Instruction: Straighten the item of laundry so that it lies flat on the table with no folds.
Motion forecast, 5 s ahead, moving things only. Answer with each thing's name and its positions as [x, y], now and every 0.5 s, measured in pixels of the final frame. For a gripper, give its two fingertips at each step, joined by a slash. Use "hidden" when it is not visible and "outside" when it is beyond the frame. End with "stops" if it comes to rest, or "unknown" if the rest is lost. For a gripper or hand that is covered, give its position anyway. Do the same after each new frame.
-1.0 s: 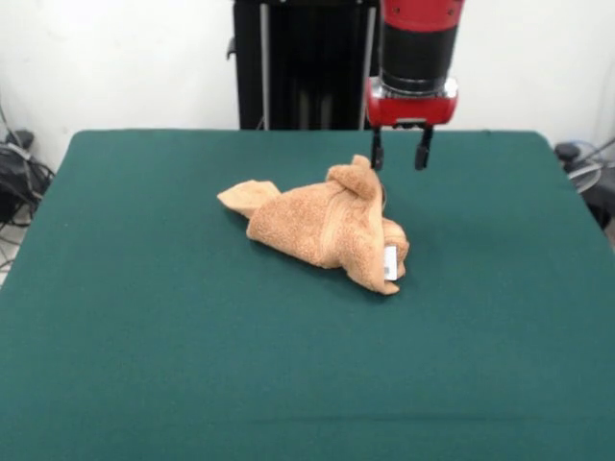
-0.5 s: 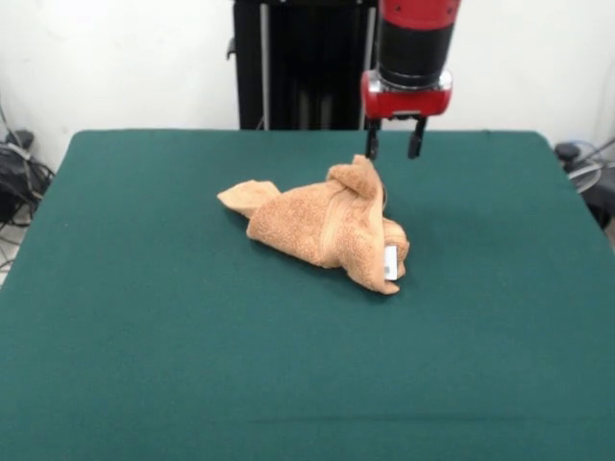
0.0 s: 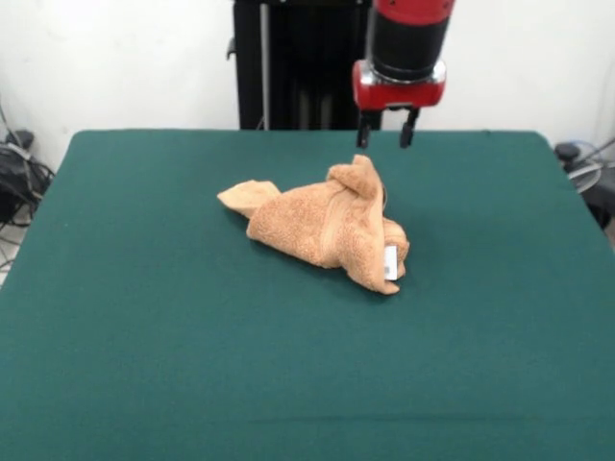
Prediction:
orange towel: [328, 223] [328, 223] [328, 228] [329, 230] [332, 222] [346, 179] [361, 141] [390, 119] [438, 69] [406, 122] [368, 188]
gripper: [403, 145]/[372, 147] [382, 188]/[351, 190] [374, 215]/[345, 218] [360, 219]/[360, 219] [358, 217]/[357, 217] [380, 129]/[380, 129] [392, 75]/[392, 75] [412, 44]/[412, 44] outside outside [355, 97]/[355, 97]

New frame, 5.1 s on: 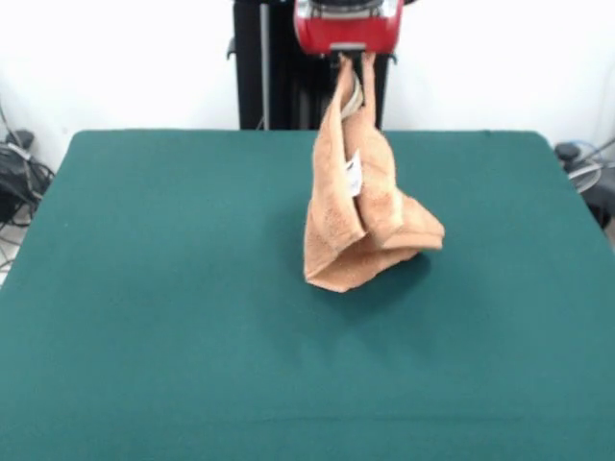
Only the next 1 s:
orange towel: [362, 200] [353, 204] [342, 204]
gripper: [354, 107]/[353, 107] [364, 120]/[364, 120] [363, 127]/[363, 127]

